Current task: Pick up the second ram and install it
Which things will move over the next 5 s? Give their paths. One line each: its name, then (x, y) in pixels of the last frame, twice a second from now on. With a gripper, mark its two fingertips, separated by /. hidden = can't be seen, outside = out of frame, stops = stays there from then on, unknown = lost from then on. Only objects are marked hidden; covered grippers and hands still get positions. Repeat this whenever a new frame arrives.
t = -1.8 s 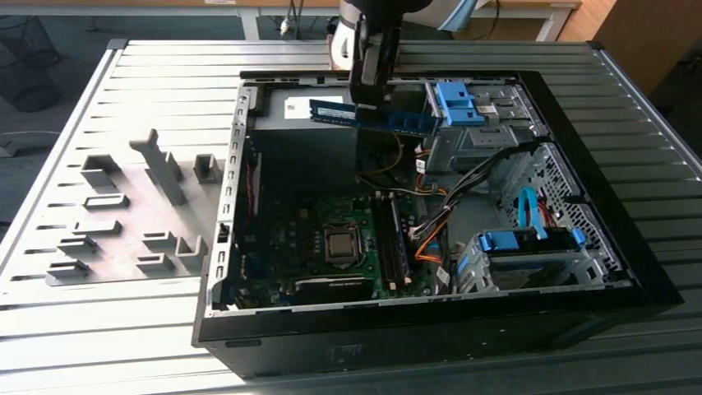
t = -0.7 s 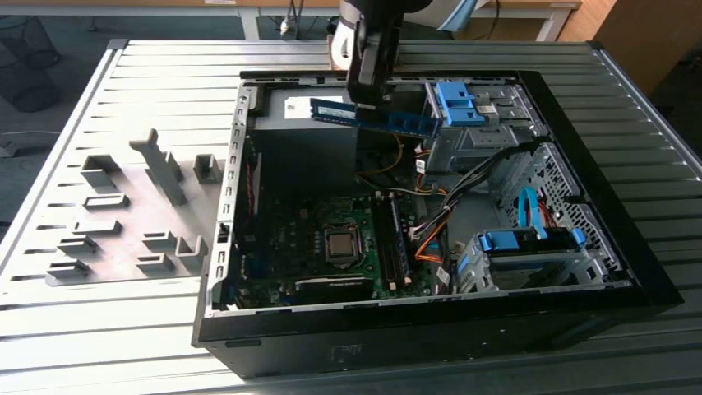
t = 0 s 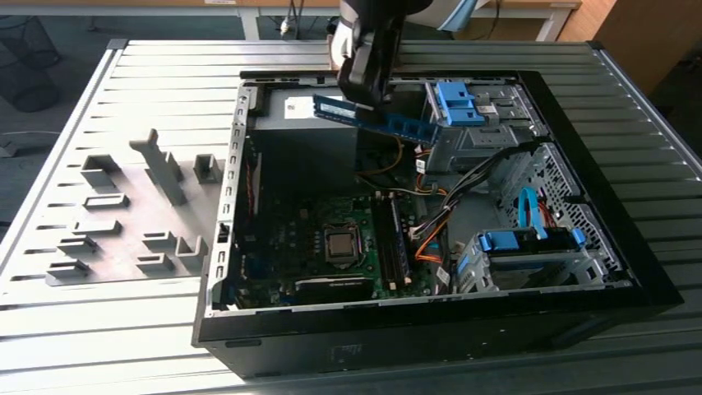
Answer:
blue RAM stick: (374, 120) (375, 121) (376, 123) (377, 125) (377, 127) (377, 130) (378, 133) (378, 136) (378, 139) stops

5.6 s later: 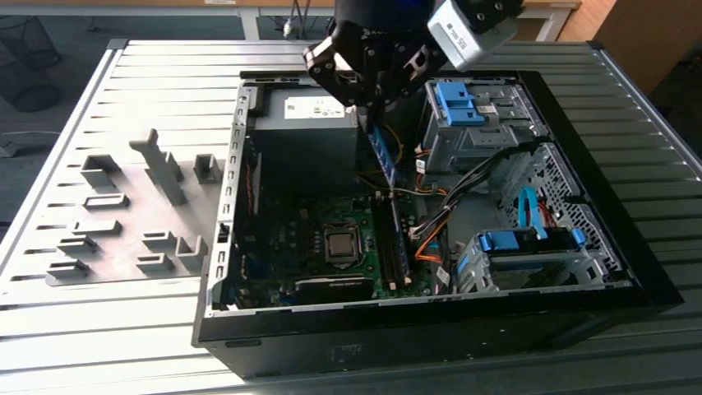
blue RAM stick: (377, 146) (376, 148) (375, 150) (375, 150) (378, 154) (381, 157) (381, 157) (381, 159) (381, 164) (382, 168) (383, 173)
gripper: (372, 140)/(368, 141) (372, 142)/(368, 142) (372, 143)/(369, 143) (373, 143)/(369, 144) (377, 147)/(373, 147) (378, 150)/(374, 150) (378, 150)/(374, 150) (378, 150)/(374, 151) (379, 155)/(375, 156) (383, 161)/(379, 161) (383, 166)/(380, 166)

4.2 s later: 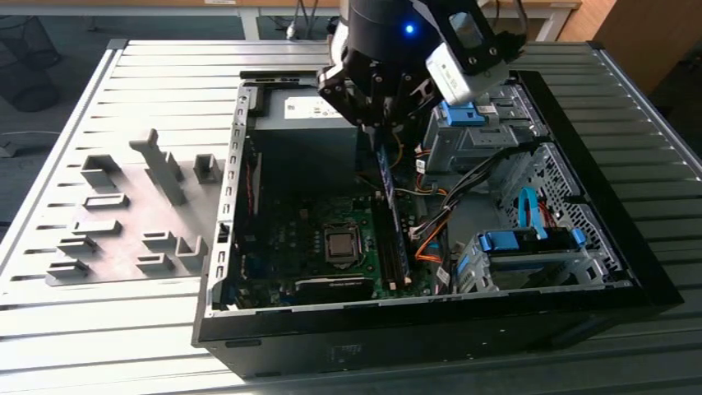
blue RAM stick: (382, 166) (382, 170) (383, 175) (384, 179) (385, 183) (385, 186) (385, 188) (386, 190) (386, 192) stops
gripper: (380, 157)/(377, 158) (383, 163)/(380, 163) (383, 168)/(380, 168) (382, 173)/(379, 173) (382, 174)/(379, 174) (382, 174)/(379, 174) (382, 174)/(379, 175) (382, 176)/(379, 176) (384, 180)/(380, 181) stops

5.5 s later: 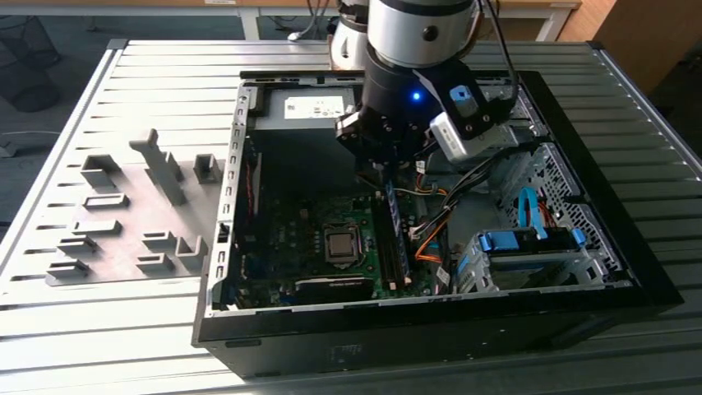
blue RAM stick: (391, 200) (391, 202) (392, 204) (392, 204) (391, 206) (391, 209) (391, 212) (391, 215) (391, 217) stops
gripper: (389, 187)/(386, 188) (389, 192)/(386, 192) (389, 193)/(386, 193) (389, 193)/(386, 193) (389, 193)/(386, 193) (389, 198)/(386, 198) (388, 202)/(385, 202) (387, 205)/(385, 206) (387, 208)/(384, 208) stops

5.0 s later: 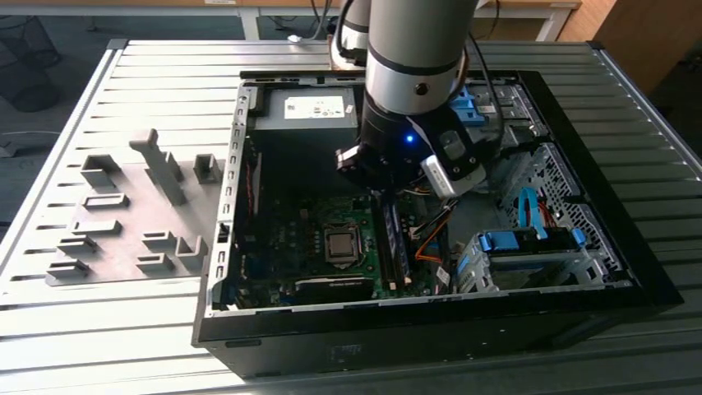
blue RAM stick: (391, 221) (391, 223) (391, 227) (390, 229) (389, 230) (389, 230) stops
gripper: (387, 211)/(384, 212) (387, 215)/(384, 215) (386, 219)/(383, 219) (386, 221)/(383, 222) (386, 221)/(383, 222) (386, 222)/(383, 222) (386, 224)/(383, 224) stops

